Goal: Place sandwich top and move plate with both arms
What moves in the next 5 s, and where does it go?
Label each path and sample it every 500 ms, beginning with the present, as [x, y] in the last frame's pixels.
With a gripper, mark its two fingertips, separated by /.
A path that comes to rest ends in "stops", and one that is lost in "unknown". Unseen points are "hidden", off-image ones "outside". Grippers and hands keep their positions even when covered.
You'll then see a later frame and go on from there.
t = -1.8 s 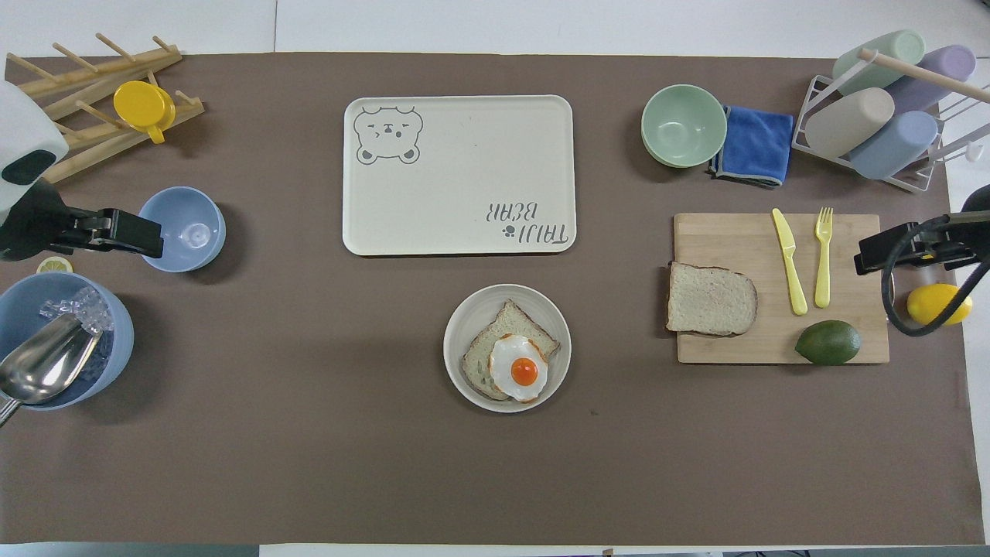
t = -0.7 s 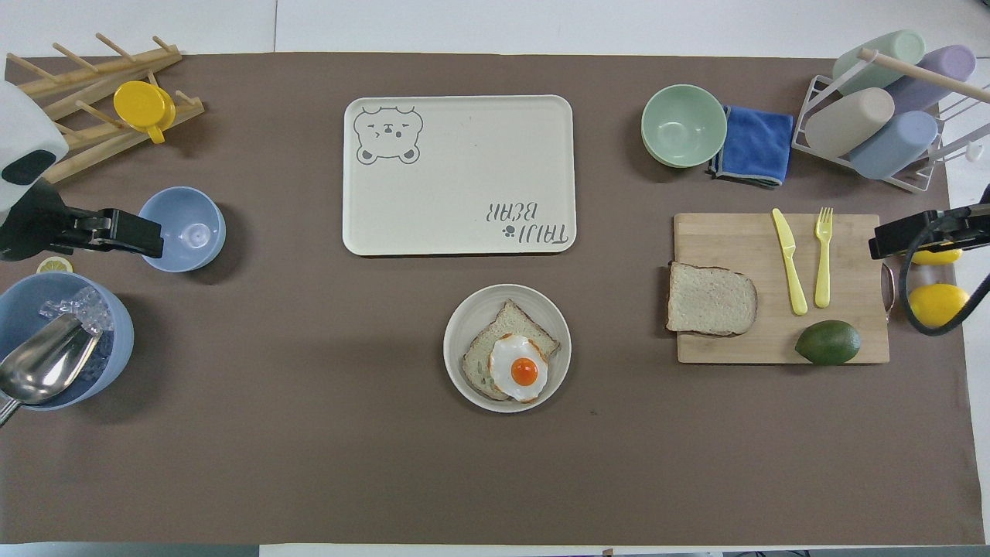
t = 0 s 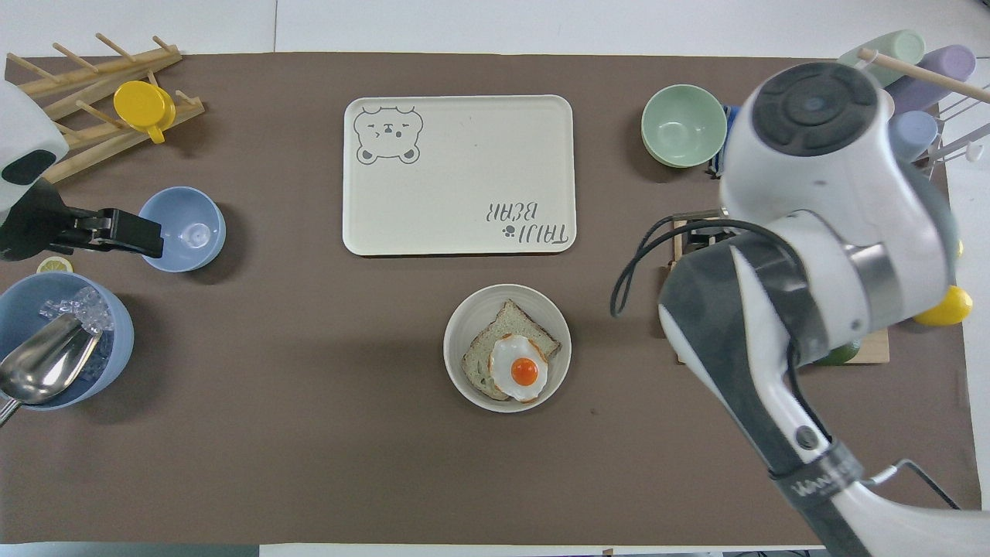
plain bread slice: hidden hidden [712, 299] [712, 299] [712, 299] [705, 299] [655, 311] [578, 328] [523, 335] [512, 337] [510, 339]
robot's left gripper: [152, 244]/[67, 242] [152, 244]/[67, 242] [152, 244]/[67, 242] [152, 244]/[67, 242] [152, 244]/[67, 242] [152, 244]/[67, 242] [150, 244]/[66, 242] [142, 243]/[57, 243] [109, 241]/[23, 246] [98, 241]/[12, 247] [99, 241]/[13, 247]
robot's right gripper: [729, 256]/[661, 257] [693, 269]/[635, 270] [694, 290]/[643, 292] [698, 301]/[655, 303] [699, 306]/[661, 307] [685, 305]/[678, 305] [646, 313]/[641, 314] [568, 351]/[563, 352] [523, 345]/[517, 345] [517, 350]/[512, 350] [496, 351]/[486, 352]

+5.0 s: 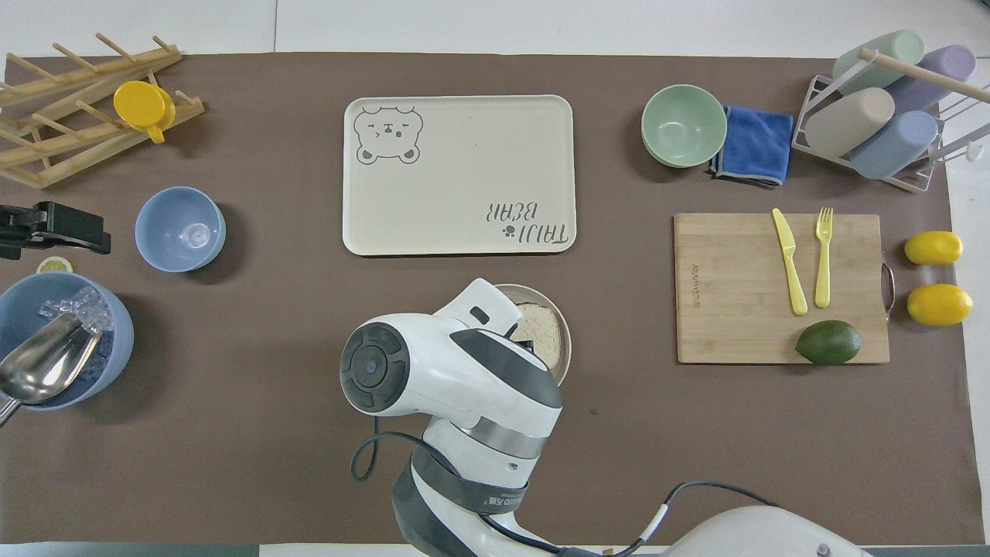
robot's left gripper: [99, 241]/[13, 247] [99, 241]/[14, 247] [140, 252]/[60, 256] [326, 284]/[260, 287] [415, 312]/[358, 310] [440, 322]/[389, 320] [449, 328]/[404, 326] [447, 328]/[406, 327] [452, 332]/[420, 331] [447, 334]/[438, 334] [445, 333]/[442, 333]
robot's right gripper: [496, 351]/[485, 352] [513, 337]/[454, 335] [637, 287]/[564, 280] [733, 239]/[657, 224] [781, 221]/[705, 207] [898, 229]/[816, 214] [914, 275]/[832, 267] [957, 289]/[874, 274] [970, 257]/[888, 251] stops

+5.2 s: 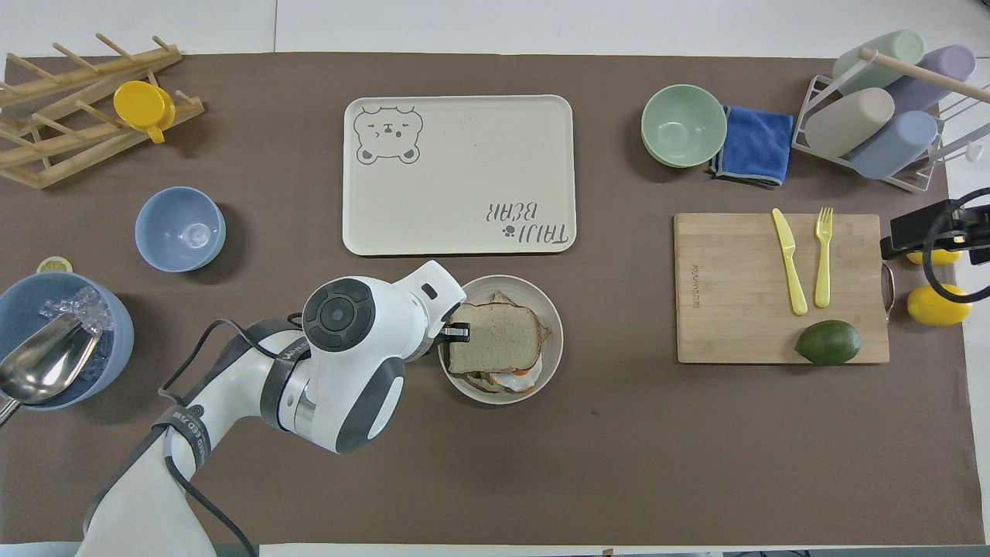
plain bread slice: [493, 337] [472, 270] [457, 195] [453, 152] [451, 159] stops
round white plate: [498, 339] [476, 275] [461, 201] [461, 155] [457, 161] stops
bread slice with fried egg: [503, 345] [478, 282] [464, 209] [463, 163] [459, 169] stops
robot's left gripper: [443, 330]/[440, 330] [413, 281]/[411, 281] [392, 203]/[389, 204] [400, 163]/[398, 164] [400, 173]/[397, 174] [384, 156]/[342, 170] [325, 133]/[273, 152] [268, 145]/[205, 162] [199, 175]/[125, 190] [174, 254]/[95, 265] [192, 270]/[109, 275]

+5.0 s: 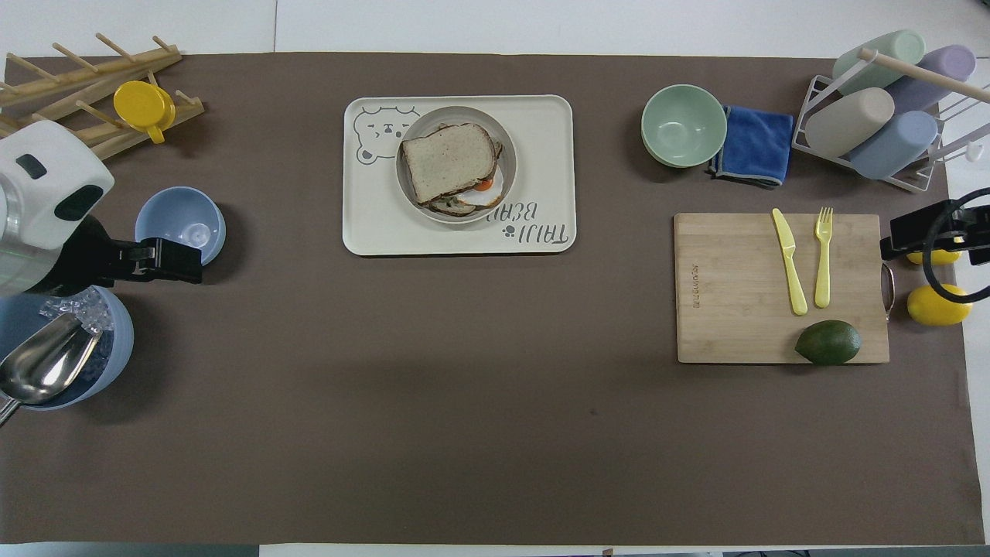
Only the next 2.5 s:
robot's left gripper: [190, 268]/[107, 273] [161, 233]/[72, 237] [174, 241]/[88, 244] stops

